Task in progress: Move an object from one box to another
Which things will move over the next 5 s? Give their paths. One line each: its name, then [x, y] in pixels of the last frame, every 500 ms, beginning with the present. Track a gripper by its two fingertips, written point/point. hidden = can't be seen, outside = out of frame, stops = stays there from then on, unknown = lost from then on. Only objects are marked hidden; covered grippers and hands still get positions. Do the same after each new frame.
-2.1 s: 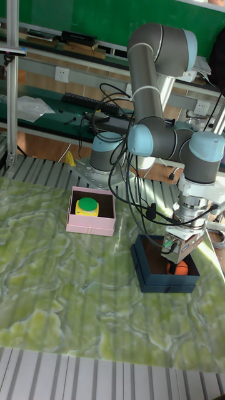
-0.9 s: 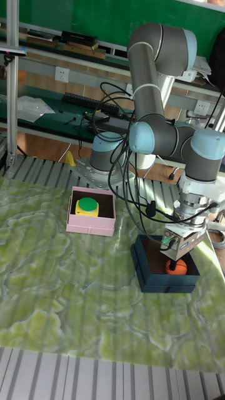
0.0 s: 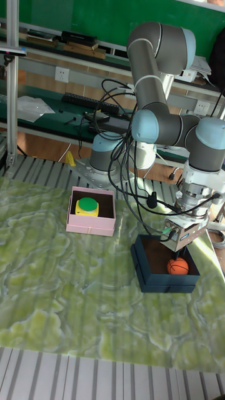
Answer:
robot gripper: [174, 260]/[183, 254] [176, 258]/[184, 258] [175, 263]/[183, 259] [174, 269]/[183, 260] [173, 272]/[182, 261] [172, 275]/[182, 263] [172, 276]/[182, 264] [172, 276]/[182, 264] [172, 275]/[182, 264] [173, 274]/[183, 263] [174, 272]/[184, 262]

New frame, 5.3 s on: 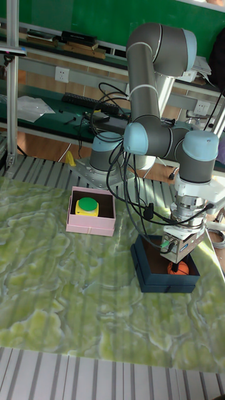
small orange basketball: [178, 270] [178, 270] [178, 270] [179, 270] [179, 271] [179, 271] [180, 272] [181, 272] [181, 273] [182, 273] [184, 273]
small soccer ball: hidden hidden hidden hidden hidden hidden hidden hidden [153, 277] [157, 275] [163, 273]
robot gripper: [175, 271]/[185, 262] [174, 270]/[184, 260] [173, 267]/[182, 258] [173, 266]/[182, 257] [175, 267]/[184, 258] [178, 268]/[186, 258] [178, 270]/[187, 260] [175, 273]/[186, 263] [173, 276]/[186, 266] [173, 278]/[187, 267] [174, 280]/[188, 269]

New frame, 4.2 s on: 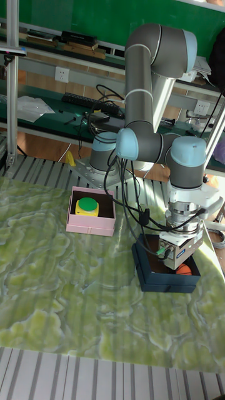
small orange basketball: [181, 273] [183, 273] [184, 273] [184, 269] [184, 265] [181, 257] [179, 249] [176, 241] [178, 240] [179, 239] [165, 231]
small soccer ball: [153, 277] [159, 274] [165, 272] [165, 271] [165, 270] hidden hidden hidden hidden hidden hidden
robot gripper: [172, 277]/[186, 266] [173, 279]/[187, 268] [174, 279]/[188, 269] [173, 276]/[189, 265] [173, 272]/[189, 262] [170, 263]/[187, 254] [167, 254]/[185, 246] [165, 245]/[183, 238] [166, 244]/[184, 237] [167, 243]/[186, 236] [153, 234]/[172, 227]

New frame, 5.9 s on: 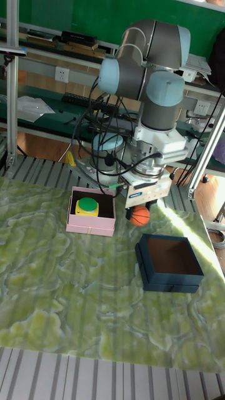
small orange basketball: [140, 216] [126, 204] [116, 195] [112, 192] [108, 189] [107, 188] [108, 191] [108, 197] [107, 200] [101, 201] [94, 202]
robot gripper: [128, 219]/[147, 213] [116, 206]/[134, 201] [106, 196]/[123, 192] [102, 193]/[119, 188] [98, 190]/[115, 185] [97, 189]/[114, 184] [97, 190]/[115, 185] [97, 191]/[115, 186] [99, 192]/[118, 187] [109, 198]/[129, 192] [120, 203]/[139, 198]

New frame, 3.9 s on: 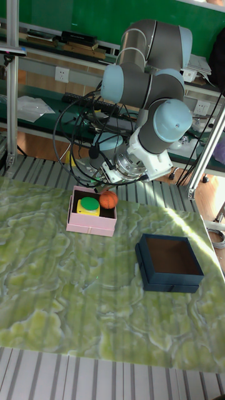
small orange basketball: [109, 200] [102, 201] [95, 202] [90, 202] [86, 202] [81, 201] stops
robot gripper: [96, 191]/[116, 186] [107, 196]/[126, 191] [118, 202]/[137, 196] [129, 209]/[147, 204] [148, 229]/[163, 226] [168, 249]/[179, 248] [170, 252]/[179, 251] [171, 256]/[180, 254] [174, 263]/[183, 261] [177, 268]/[186, 266] [180, 270]/[189, 268]

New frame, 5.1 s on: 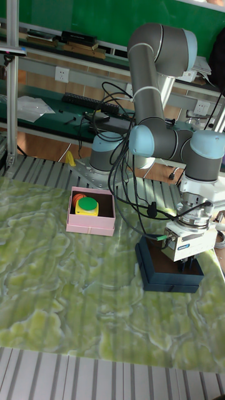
dark blue box: [169, 263] [169, 264] [169, 264] [170, 264] [171, 265] [171, 265] [172, 265] [172, 266] [173, 266] stops
robot gripper: [181, 271]/[190, 269] [177, 273]/[188, 271] [173, 276]/[187, 273] [173, 277]/[188, 274] [176, 278]/[192, 275] [177, 279]/[192, 275] [177, 281]/[193, 276] [178, 282]/[193, 277] [178, 283]/[195, 277] [178, 284]/[197, 278] [181, 283]/[195, 278]

